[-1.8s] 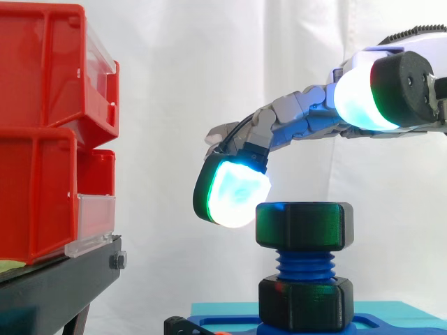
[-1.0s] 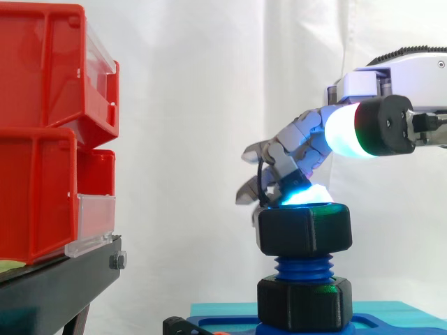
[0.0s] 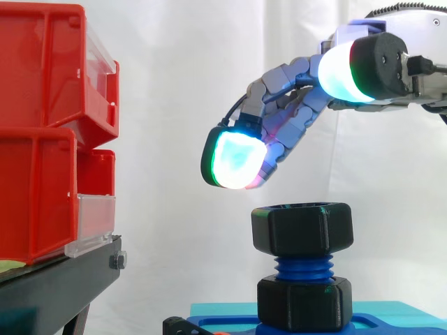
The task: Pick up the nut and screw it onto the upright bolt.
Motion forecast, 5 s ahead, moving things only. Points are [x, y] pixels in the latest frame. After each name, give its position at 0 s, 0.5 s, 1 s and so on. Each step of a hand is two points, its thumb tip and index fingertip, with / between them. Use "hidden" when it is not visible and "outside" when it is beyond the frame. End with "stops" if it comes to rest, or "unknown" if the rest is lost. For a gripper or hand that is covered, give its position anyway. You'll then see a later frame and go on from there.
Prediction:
five-fingered robot hand: [322, 73]/[233, 186] [322, 73]/[219, 199] [320, 98]/[226, 221] [321, 122]/[244, 232] [322, 149]/[261, 244] [316, 137]/[272, 232] [309, 97]/[241, 203] [315, 85]/[208, 200] [321, 88]/[211, 215] [320, 102]/[227, 229] [320, 121]/[242, 238]

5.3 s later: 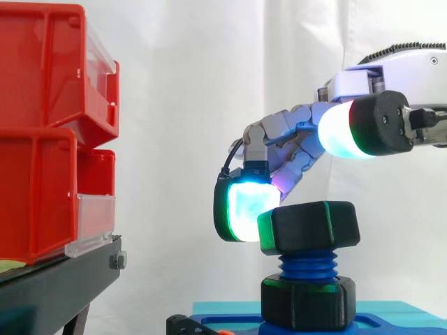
five-fingered robot hand: [322, 131]/[250, 239] [321, 138]/[258, 240] [317, 113]/[238, 217] [313, 89]/[219, 194] [318, 85]/[209, 206] [323, 108]/[222, 228] [323, 128]/[234, 238] [319, 134]/[236, 237] [318, 142]/[238, 238] [317, 157]/[247, 243] [315, 142]/[239, 235]

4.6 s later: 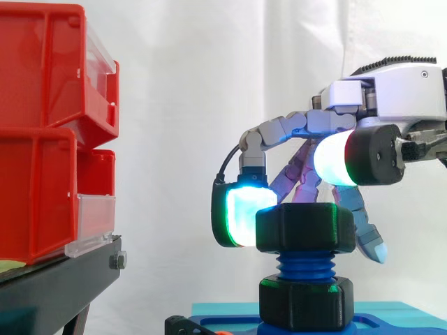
five-fingered robot hand: [317, 160]/[249, 244] [314, 138]/[237, 232] [312, 116]/[226, 220] [315, 104]/[212, 213] [325, 119]/[227, 233] [327, 132]/[234, 236] [326, 146]/[235, 235] [326, 156]/[240, 239] [328, 166]/[249, 245] [330, 171]/[254, 249] [336, 163]/[240, 244]

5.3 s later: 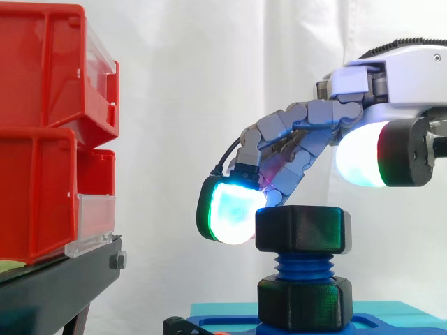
five-fingered robot hand: [339, 158]/[231, 241] [339, 162]/[242, 244] [338, 166]/[254, 248] [328, 131]/[245, 221] [317, 96]/[237, 195] [327, 102]/[234, 209] [338, 119]/[238, 230] [338, 137]/[262, 235] [339, 159]/[290, 244] [341, 166]/[302, 253] [331, 127]/[256, 226]

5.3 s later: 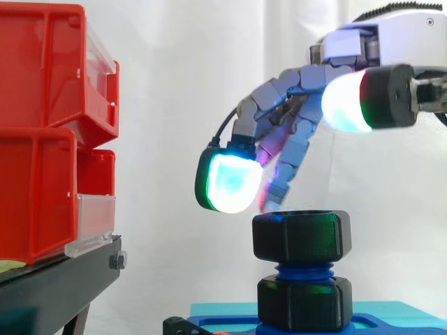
five-fingered robot hand: [325, 104]/[228, 210] [335, 65]/[206, 200] [345, 73]/[213, 215] [344, 90]/[231, 230] [340, 112]/[243, 236] [336, 137]/[252, 241] [333, 159]/[274, 247] [324, 122]/[255, 217] [326, 82]/[224, 194] [334, 83]/[224, 203] [338, 95]/[231, 218]

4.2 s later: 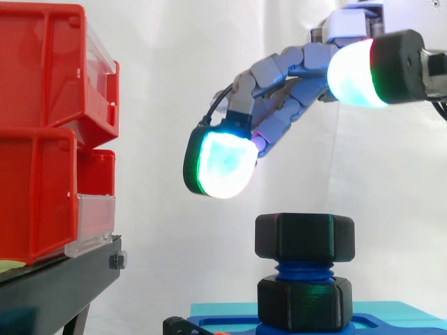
five-fingered robot hand: [331, 75]/[220, 195] [336, 88]/[227, 209] [340, 100]/[234, 224] [339, 113]/[241, 231] [334, 127]/[248, 234] [329, 140]/[254, 236] [332, 108]/[276, 202] [337, 64]/[301, 160] [330, 57]/[272, 156] [322, 82]/[221, 184] [337, 123]/[229, 223]

